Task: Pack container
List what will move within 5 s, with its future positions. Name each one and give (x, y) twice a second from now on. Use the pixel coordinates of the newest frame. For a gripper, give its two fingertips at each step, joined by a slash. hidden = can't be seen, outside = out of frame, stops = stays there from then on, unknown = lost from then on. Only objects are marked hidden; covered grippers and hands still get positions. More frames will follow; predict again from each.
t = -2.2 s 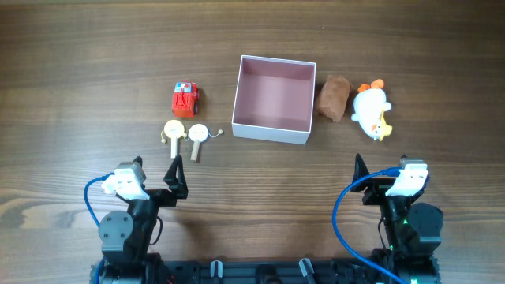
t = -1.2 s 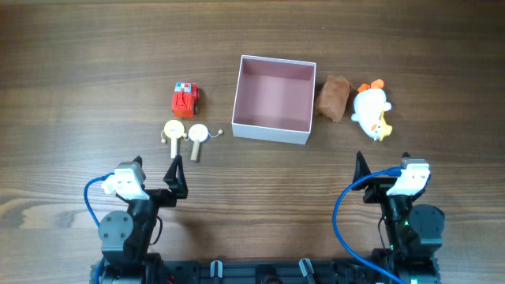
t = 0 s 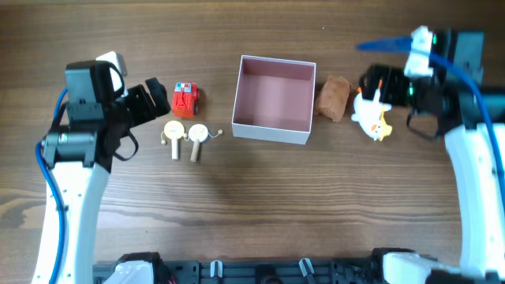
brown plush toy: (333, 98) (333, 98) (333, 98) (333, 98) (337, 77) (329, 64) (272, 83) (254, 87) (250, 85) stops
white plush duck: (372, 110) (372, 110) (372, 110) (372, 110) (372, 110) (372, 110) (372, 110) (372, 110) (372, 110) (372, 110) (362, 97)
robot's right gripper: (360, 77)/(402, 83) (354, 83)/(392, 87) (340, 75)/(369, 84) (316, 97)/(341, 106) (332, 92)/(336, 94) (305, 72)/(310, 72) (258, 93)/(269, 95) (235, 86)/(261, 86) (260, 73)/(297, 71) (368, 82)/(406, 91) (360, 111)/(371, 114)

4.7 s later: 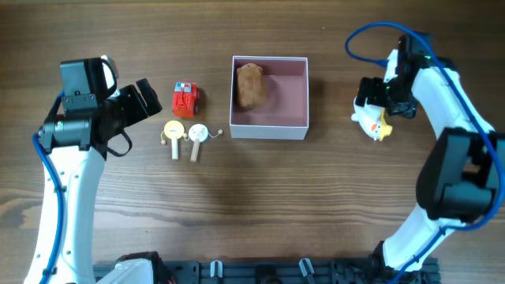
white plush duck: (372, 110) (353, 86) (317, 77) (285, 86) (282, 92) stops
red toy truck: (185, 99) (185, 99) (185, 99) (185, 99) (185, 99) (185, 99) (185, 99) (185, 99) (186, 99) (188, 90) (204, 88)
robot's left gripper: (116, 112)/(154, 95) (116, 112)/(154, 95) (116, 112)/(154, 95) (116, 112)/(154, 95) (116, 112)/(154, 95) (121, 90)/(158, 74) (158, 84)/(193, 78) (165, 91)/(193, 93) (172, 101)/(198, 103) (180, 102)/(203, 103) (178, 93)/(200, 95)
robot's right gripper: (356, 102)/(390, 110) (360, 100)/(365, 101) (293, 74)/(299, 74) (272, 90)/(285, 91) (279, 55)/(312, 55) (381, 74)/(419, 93) (380, 90)/(416, 109) (376, 98)/(412, 117) stops

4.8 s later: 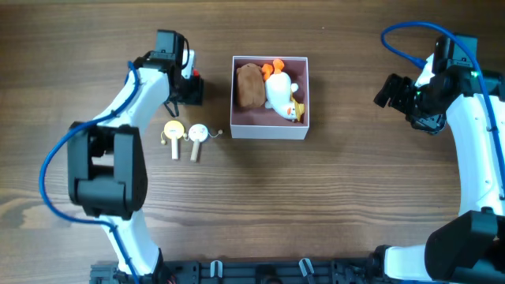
red toy truck: (189, 85) (221, 91) (254, 96) (287, 102) (278, 112) stops
yellow rattle drum: (174, 136) (174, 136) (174, 136) (174, 136) (174, 136) hidden hidden hidden (172, 136) (220, 108) (259, 91)
robot's left gripper: (179, 94)/(200, 96) (191, 79)/(214, 83) (270, 84)/(289, 101) (277, 92)/(287, 113) (271, 86)/(285, 121) (243, 80)/(269, 114) (164, 138)/(193, 136) (164, 156)/(184, 148) (170, 149)/(175, 148) (200, 90)/(202, 90) (251, 105)/(252, 106)

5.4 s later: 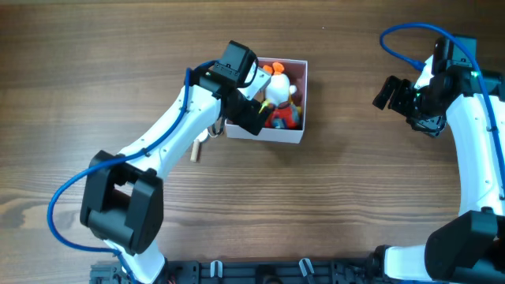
white rattle drum: (198, 140) (198, 140) (196, 142) (195, 144) (193, 147) (192, 98) hidden (248, 112) (248, 113) stops
robot's left gripper: (232, 104)/(262, 123) (198, 116)/(236, 128) (184, 155)/(213, 153) (187, 149)/(205, 148) (192, 156)/(193, 156) (220, 80)/(221, 80) (239, 101)/(254, 116) (203, 83)/(242, 100) (210, 117)/(210, 117) (227, 123)/(227, 123) (204, 119)/(216, 121)
robot's right gripper: (375, 102)/(411, 121) (375, 102)/(411, 121) (376, 102)/(411, 121) (375, 102)/(411, 121) (376, 101)/(411, 121) (376, 101)/(411, 121) (375, 102)/(411, 121) (375, 102)/(411, 121) (375, 102)/(411, 122) (375, 103)/(411, 122) (366, 101)/(397, 116)

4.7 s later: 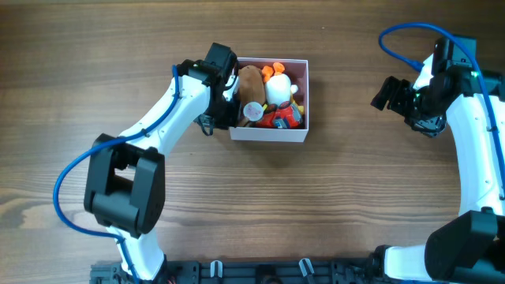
robot's left gripper: (225, 125)/(228, 125) (170, 110)/(183, 110) (84, 156)/(143, 155) (68, 173)/(129, 168) (67, 173)/(129, 168) (67, 174)/(129, 168) (67, 174)/(129, 168) (67, 174)/(129, 168) (67, 174)/(129, 168) (90, 144)/(142, 138) (145, 159)/(185, 163)
robot's right gripper: (374, 103)/(408, 121) (361, 95)/(392, 102) (368, 164)/(417, 141) (367, 189)/(420, 162) (368, 188)/(421, 160) (350, 159)/(395, 137) (342, 169)/(383, 149) (338, 172)/(376, 154) stops

